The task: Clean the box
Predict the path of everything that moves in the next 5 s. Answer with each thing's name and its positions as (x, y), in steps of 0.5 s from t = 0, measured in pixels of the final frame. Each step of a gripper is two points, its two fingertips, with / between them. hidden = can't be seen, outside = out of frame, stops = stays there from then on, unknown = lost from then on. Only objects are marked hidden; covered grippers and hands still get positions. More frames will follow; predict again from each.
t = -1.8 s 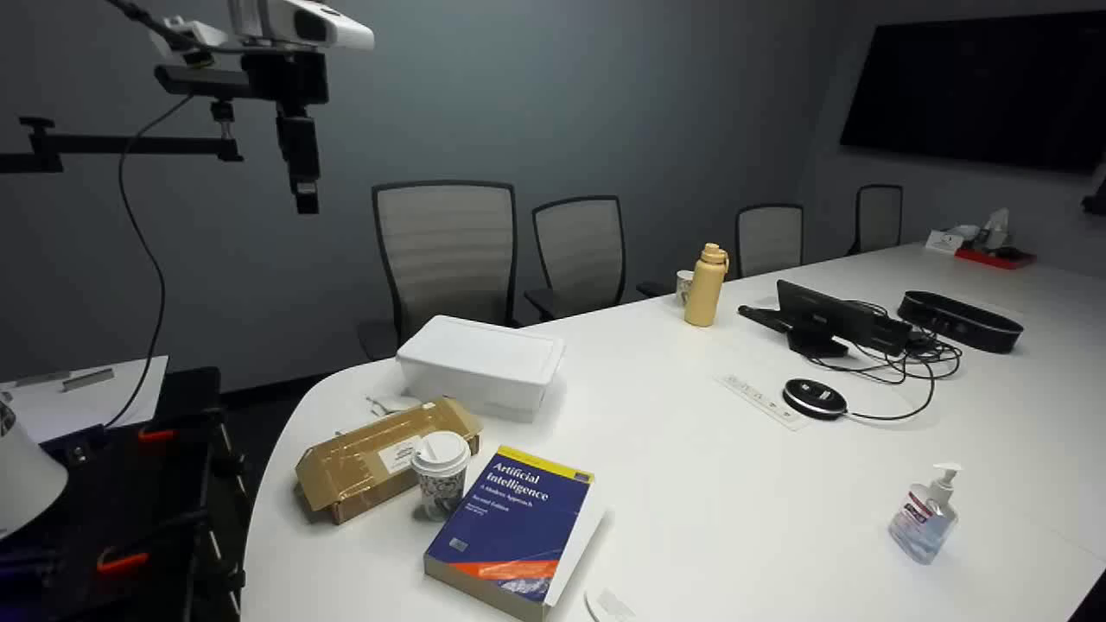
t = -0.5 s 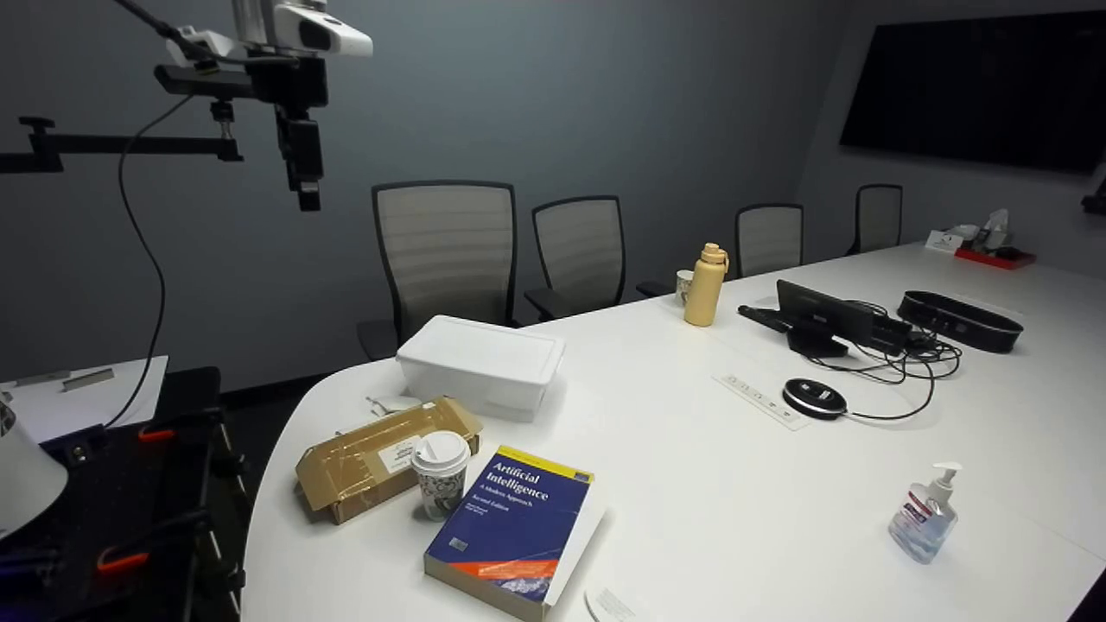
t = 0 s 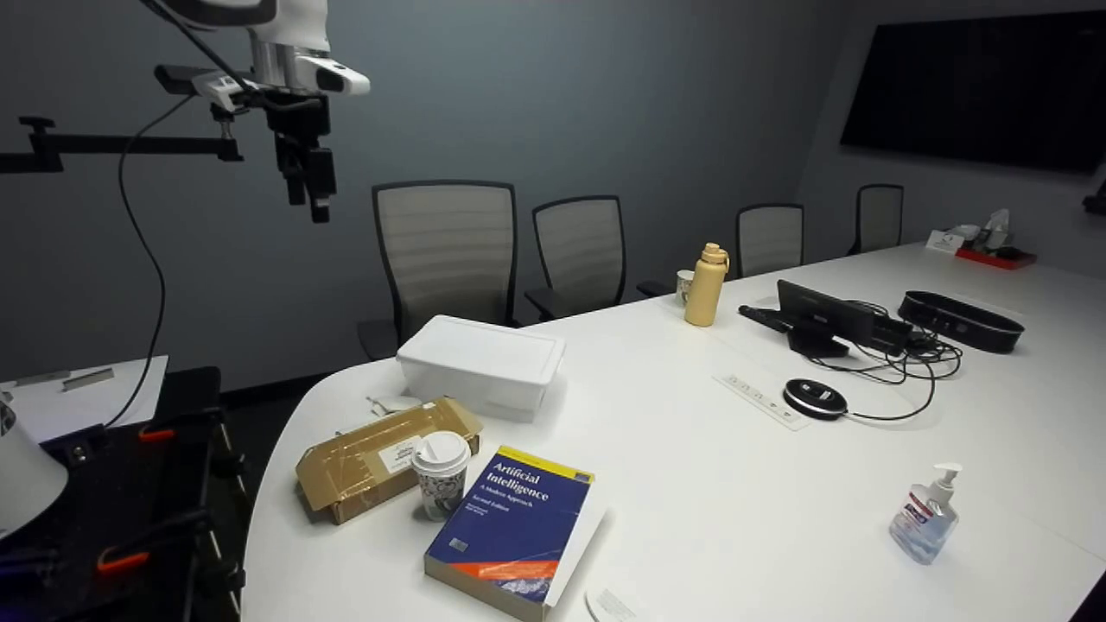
gripper: (323, 222)/(301, 206) (339, 269)/(314, 252) (344, 304)/(320, 284) (337, 333)/(319, 311) (335, 344)/(320, 322) (334, 361)/(323, 337) (343, 379)/(336, 357) (356, 390)/(355, 367) (366, 401)/(369, 378) (376, 407)/(381, 385) (384, 414)/(389, 395)

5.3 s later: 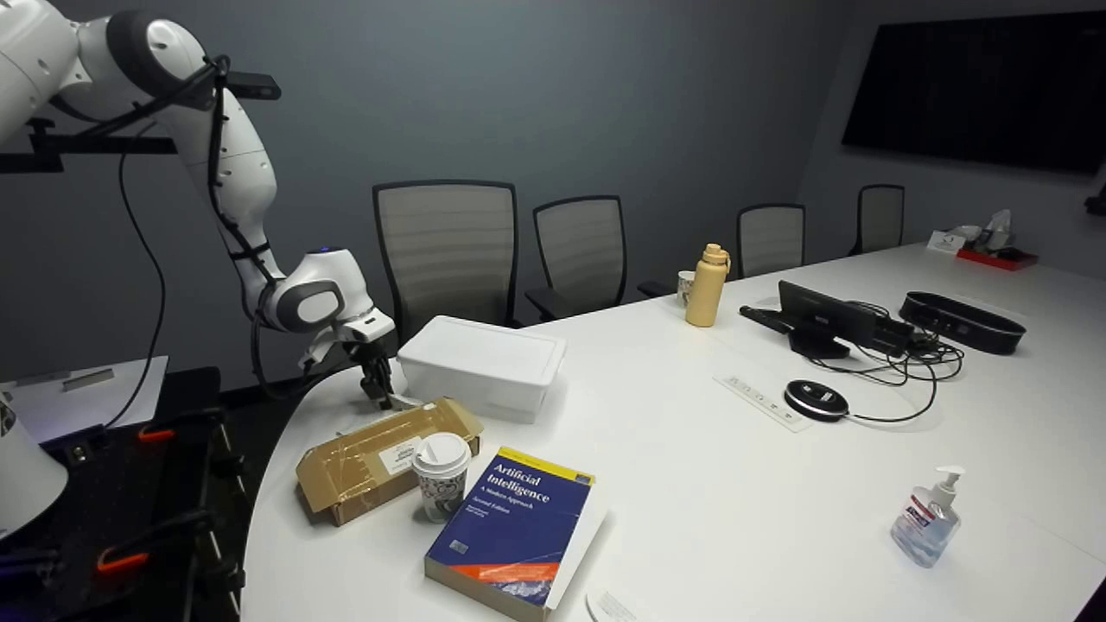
white paper towel: (385, 409) (394, 401) (395, 386) (396, 369) (406, 368) (409, 396) (396, 419) (381, 442) (382, 443) (395, 433) (400, 429)
brown cardboard box: (387, 458) (387, 458) (387, 458) (387, 458) (387, 458) (387, 458) (388, 461) (389, 465) (395, 463) (415, 453) (422, 450)
gripper: (389, 407)/(392, 396) (395, 401)/(395, 400) (394, 392)/(394, 392) (387, 376)/(387, 376) (398, 374)/(398, 374) (399, 403)/(399, 402) (390, 427)/(390, 427) (379, 445)/(379, 445) (383, 446)/(384, 446) (405, 434)/(406, 433) (416, 429)/(416, 429)

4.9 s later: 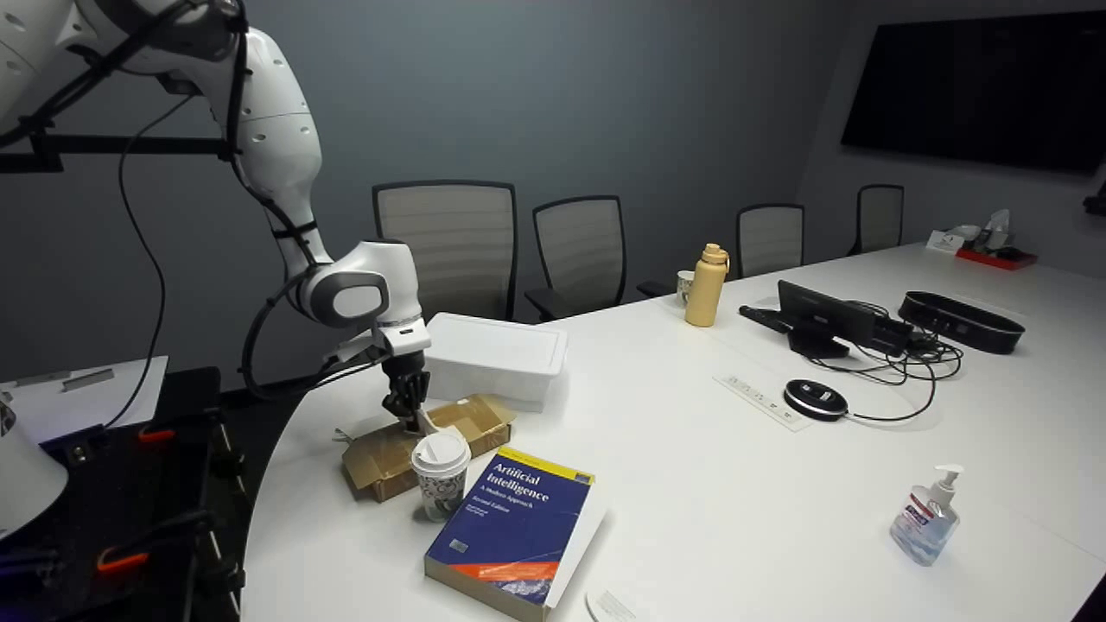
brown cardboard box: (425, 447) (414, 455) (403, 444) (419, 449) (403, 455) stops
gripper: (416, 429)/(416, 428) (404, 436)/(404, 436) (394, 425)/(394, 425) (410, 427)/(410, 426) (393, 437)/(393, 437) (390, 425)/(390, 425) (411, 423)/(411, 423) (400, 431)/(400, 431) (381, 431)/(381, 431) (390, 420)/(391, 419) (407, 426)/(407, 426)

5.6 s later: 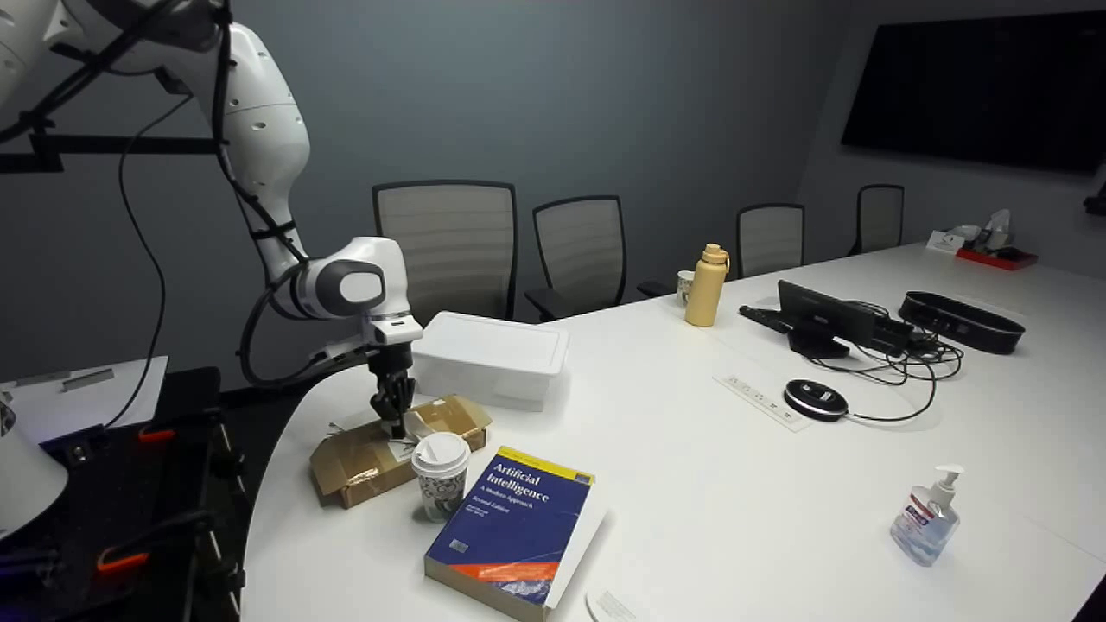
white paper towel: (392, 425) (397, 422) (401, 419) (403, 417) (401, 418) (401, 405) (406, 375) (381, 360) (363, 368) (359, 389) (360, 400)
gripper: (402, 435)/(403, 435) (386, 431)/(386, 430) (390, 423)/(391, 423) (409, 421)/(410, 420) (410, 426)/(410, 426) (397, 420)/(397, 419) (398, 386)/(398, 385) (372, 361)/(372, 361) (354, 375)/(354, 375) (353, 393)/(353, 393) (362, 398)/(362, 383)

